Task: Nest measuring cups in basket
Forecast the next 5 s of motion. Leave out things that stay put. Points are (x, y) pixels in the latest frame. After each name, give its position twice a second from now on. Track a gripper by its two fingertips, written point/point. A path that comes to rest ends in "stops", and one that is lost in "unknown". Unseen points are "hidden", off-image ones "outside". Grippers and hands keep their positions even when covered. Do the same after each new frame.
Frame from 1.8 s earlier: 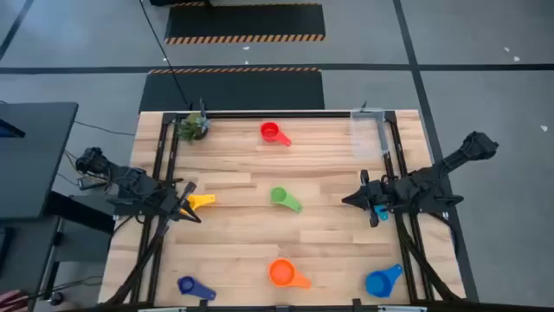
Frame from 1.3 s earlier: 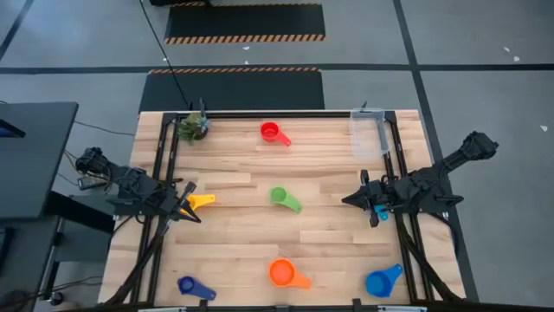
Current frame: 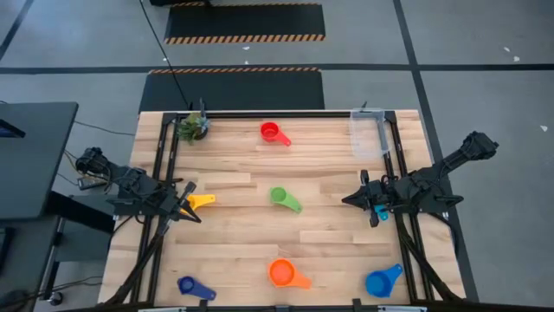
robot's left gripper: (201, 222)/(200, 223) (206, 212)/(205, 213) (209, 199)/(209, 200) (209, 198)/(209, 199) stops
robot's right gripper: (341, 200)/(341, 200) (341, 200)/(341, 200) (343, 196)/(343, 195) (350, 182)/(350, 182) (352, 178)/(352, 178) (347, 184)/(347, 184) (319, 222)/(319, 222) (306, 240)/(306, 237) (292, 247)/(294, 238) (283, 259)/(286, 250) (279, 270)/(281, 261)

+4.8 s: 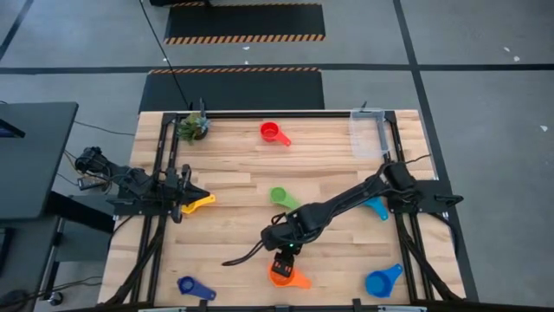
orange measuring cup: (287, 274) (286, 278) (285, 282) (287, 281) (291, 277) (299, 233) stops
robot's left gripper: (210, 194)/(210, 195) (210, 194)/(210, 195) (210, 194)/(210, 195) (210, 194)/(210, 195) (211, 194)/(211, 195) (211, 194)/(210, 195) (211, 194)/(210, 195) (211, 194)/(210, 195) (210, 193)/(210, 194) (209, 192)/(209, 193) (201, 174)/(201, 174)
robot's right gripper: (280, 267)/(283, 258) (279, 268)/(281, 259) (284, 277)/(285, 268) (283, 281)/(284, 273) (287, 270)/(287, 270) (295, 227)/(296, 226) (295, 227)/(295, 223) (288, 229)/(288, 224) (277, 212)/(278, 209) (295, 206)/(295, 206) (322, 199)/(322, 199)

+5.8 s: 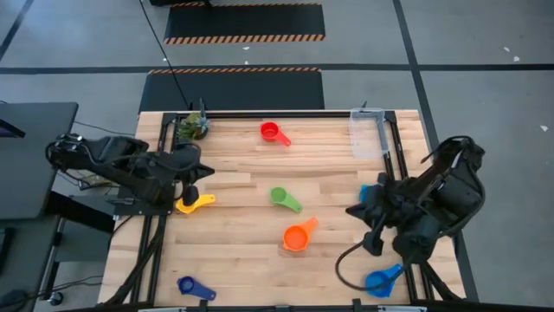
large blue measuring cup: (383, 282) (383, 282) (383, 282) (383, 282) (383, 282) (383, 282) (377, 276) (365, 266) (342, 239) (314, 224) (301, 226)
robot's right gripper: (348, 210)/(348, 210) (383, 229)/(383, 229) (385, 262)/(386, 260) (381, 275)/(383, 268) (382, 277)/(382, 270) (379, 276)/(378, 270) (373, 273)/(373, 267) (358, 259)/(358, 259) (333, 229)/(333, 228) (299, 213)/(299, 212) (290, 227)/(289, 226)

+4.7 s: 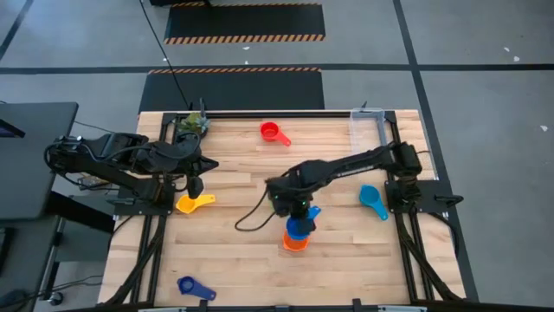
robot's left gripper: (219, 164)/(219, 164) (219, 164)/(219, 164) (219, 164)/(219, 164) (214, 162)/(214, 162) (209, 162)/(209, 162) (220, 153)/(222, 161) (258, 133)/(261, 142) (266, 137)/(266, 146) (270, 131)/(271, 139) (268, 136)/(268, 143) (266, 137)/(266, 138)
robot's right gripper: (294, 221)/(294, 220) (290, 229)/(290, 227) (292, 231)/(291, 225) (302, 208)/(302, 207) (291, 188)/(291, 187) (313, 165)/(313, 165) (339, 130)/(339, 130) (360, 114)/(360, 114) stops

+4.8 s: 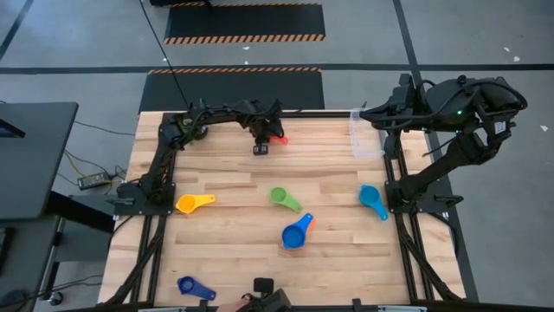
red measuring cup: (273, 133) (274, 112) (275, 120) (282, 165) (290, 202) (298, 227) (299, 234) (299, 238) stops
robot's left gripper: (267, 140)/(267, 141) (270, 124)/(270, 124) (268, 136)/(268, 137) (279, 177)/(279, 177) (296, 220)/(296, 220) (305, 236)/(305, 236) (306, 243)/(307, 243) (306, 244)/(310, 245) (306, 242)/(310, 244) (274, 219)/(274, 219) (258, 218)/(258, 218)
robot's right gripper: (360, 116)/(360, 116) (360, 115)/(360, 115) (369, 101)/(369, 101) (376, 96)/(376, 95) (376, 96)/(376, 96) (375, 98)/(375, 98) (375, 100)/(375, 100) (374, 101)/(374, 101) (372, 109)/(372, 108) (362, 152)/(362, 152) (349, 185)/(349, 185)

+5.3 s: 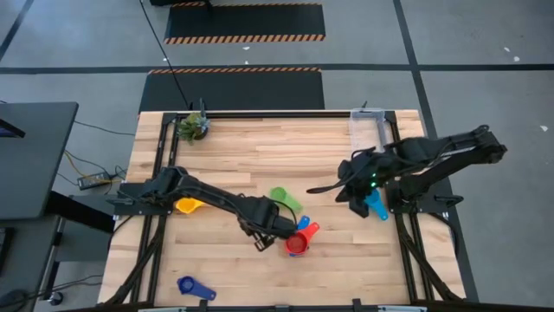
robot's left gripper: (248, 225)/(248, 225) (263, 220)/(263, 220) (256, 194)/(256, 194) (262, 220)/(262, 220) (269, 227)/(269, 227) (269, 229)/(269, 229) (278, 233)/(278, 233) (285, 233)/(285, 233) (289, 230)/(289, 230) (281, 228)/(281, 228) (270, 212)/(270, 212)
robot's right gripper: (336, 202)/(336, 202) (335, 204)/(335, 203) (338, 195)/(338, 195) (337, 212)/(337, 212) (328, 227)/(328, 227) (326, 245)/(326, 245) (316, 237)/(316, 236) (307, 228)/(307, 228) (303, 225)/(303, 225) (313, 213)/(314, 213) (348, 199)/(348, 198)

